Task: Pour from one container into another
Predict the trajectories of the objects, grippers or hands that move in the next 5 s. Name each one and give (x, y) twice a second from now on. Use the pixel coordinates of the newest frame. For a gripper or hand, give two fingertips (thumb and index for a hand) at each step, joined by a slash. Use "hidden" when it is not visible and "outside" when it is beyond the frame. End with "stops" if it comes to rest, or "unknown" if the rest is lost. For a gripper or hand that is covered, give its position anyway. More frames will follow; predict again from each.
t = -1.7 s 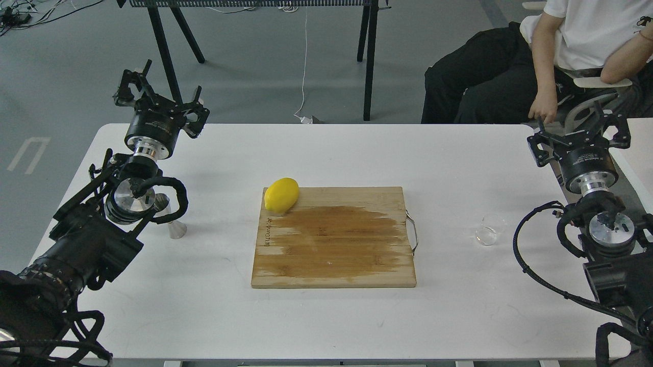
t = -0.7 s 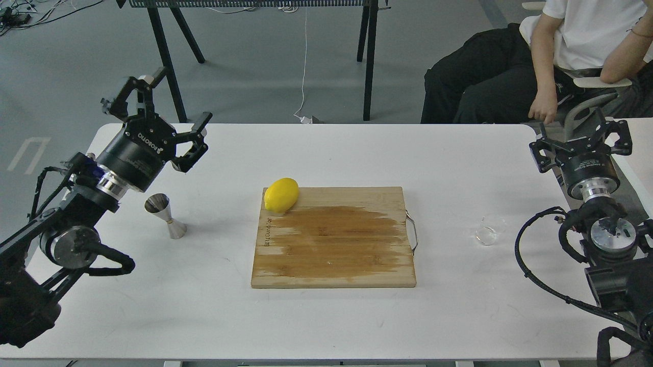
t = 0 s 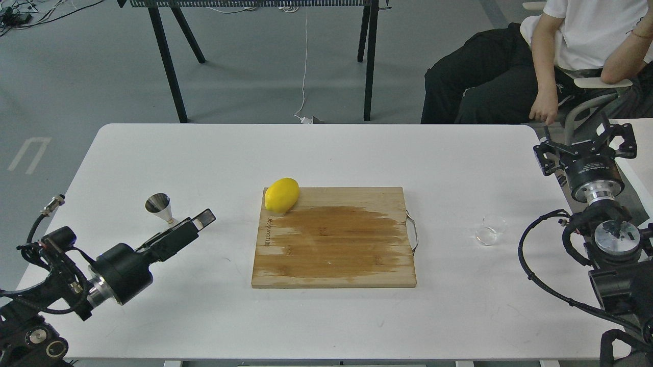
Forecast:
steel jigger: (166, 216) (166, 216) (166, 216) (168, 217) (174, 206) (207, 181) (296, 163) (323, 195) (328, 208) (326, 213) (325, 216)
robot's left gripper: (213, 215)/(195, 222) (182, 238)/(154, 234) (185, 223)/(158, 219) (184, 209)/(169, 208) (185, 212)/(182, 212) (208, 161)/(206, 160) (309, 165)/(308, 164) (340, 204)/(338, 202) (339, 209)/(336, 206) (344, 214)/(332, 205) (350, 218)/(333, 206)
robot's right gripper: (602, 114)/(549, 127) (603, 120)/(550, 133) (601, 122)/(549, 135) (603, 125)/(551, 138) (603, 125)/(551, 138) (604, 129)/(552, 142) (616, 137)/(564, 150) (617, 142)/(564, 154) stops

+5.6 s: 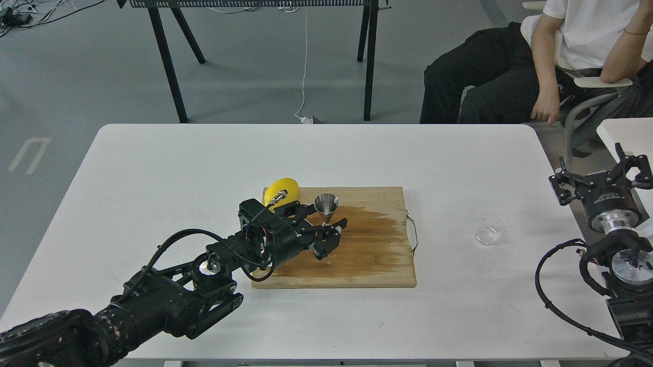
small clear glass cup: (489, 230) (489, 230) (489, 230) (489, 230) (489, 230) (489, 230) (489, 230) (489, 230) (489, 229) (479, 210) (431, 185)
robot's left gripper: (347, 225)/(325, 207) (333, 240)/(311, 220) (295, 226)/(273, 202) (218, 80)/(211, 104) (111, 22)/(155, 60) (112, 54)/(160, 83) (112, 44)/(161, 74) (108, 30)/(159, 61) (101, 24)/(152, 56) (93, 22)/(146, 54) (90, 22)/(143, 54)
robot's right gripper: (617, 146)/(565, 158) (617, 146)/(565, 158) (628, 146)/(575, 160) outside/(608, 165) (590, 177)/(540, 192) (541, 234)/(496, 243) (524, 235)/(483, 243) (510, 229)/(474, 235) (494, 225)/(478, 227) (484, 209)/(468, 213) (439, 175)/(424, 184)

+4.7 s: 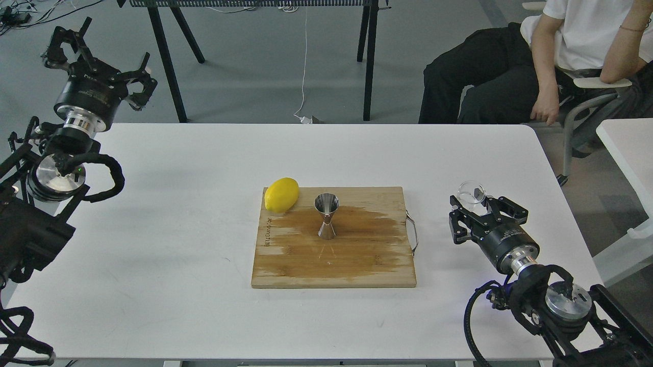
small clear glass cup: (471, 197) (400, 176) (371, 175) (346, 175) (336, 184) (330, 190) (331, 184) (335, 179) (332, 179) stops
robot's left gripper: (91, 21)/(144, 54) (84, 21)/(137, 54) (83, 28)/(136, 60) (77, 25)/(130, 58) (76, 25)/(129, 58) (76, 25)/(129, 58) (74, 24)/(127, 58) (65, 21)/(120, 55) stops
robot's right gripper: (474, 192)/(458, 196) (404, 167)/(391, 178) (364, 159)/(354, 173) (350, 161)/(343, 176) (337, 170)/(332, 186) (333, 171)/(330, 187) (335, 167)/(332, 183) (337, 160)/(335, 175) (333, 160)/(333, 174) stops

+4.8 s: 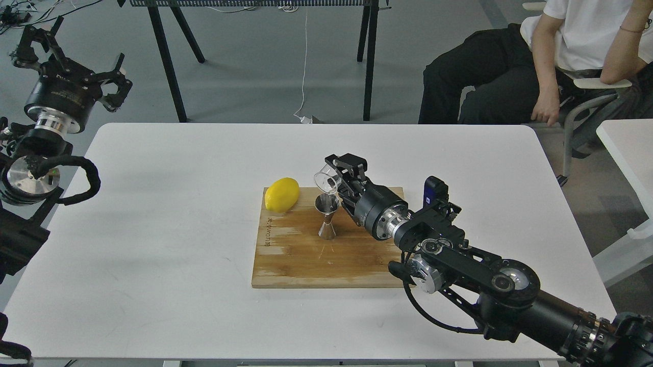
small clear glass cup: (330, 180) (330, 182) (329, 181) (331, 180) (334, 180) (377, 174) (432, 163) (486, 186) (495, 205) (488, 213) (486, 214)
robot's right gripper: (330, 160)/(331, 174) (329, 163)/(332, 176) (325, 165)/(330, 176) (325, 169)/(332, 178) (328, 167)/(335, 175) (348, 155)/(349, 168) (430, 146)/(419, 160) (497, 183)/(483, 190) (502, 199)/(486, 203) (489, 210)/(475, 213) (490, 215)/(472, 218)

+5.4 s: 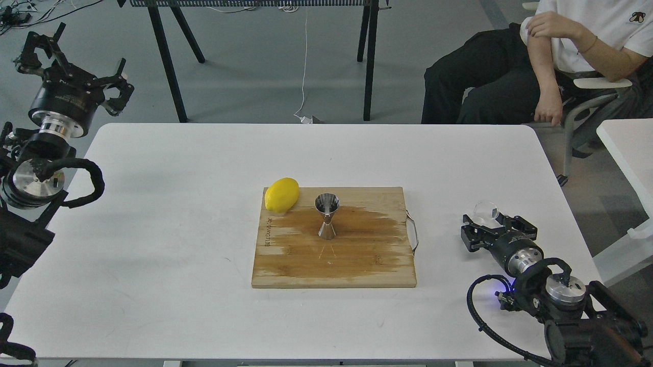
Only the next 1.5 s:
human hand on the right: (536, 17)/(527, 26) (520, 90)/(510, 100) (516, 90)/(505, 98) (513, 90)/(502, 97)
robot's right gripper: (499, 214)/(465, 219) (502, 203)/(465, 209) (520, 127)/(477, 138) unknown

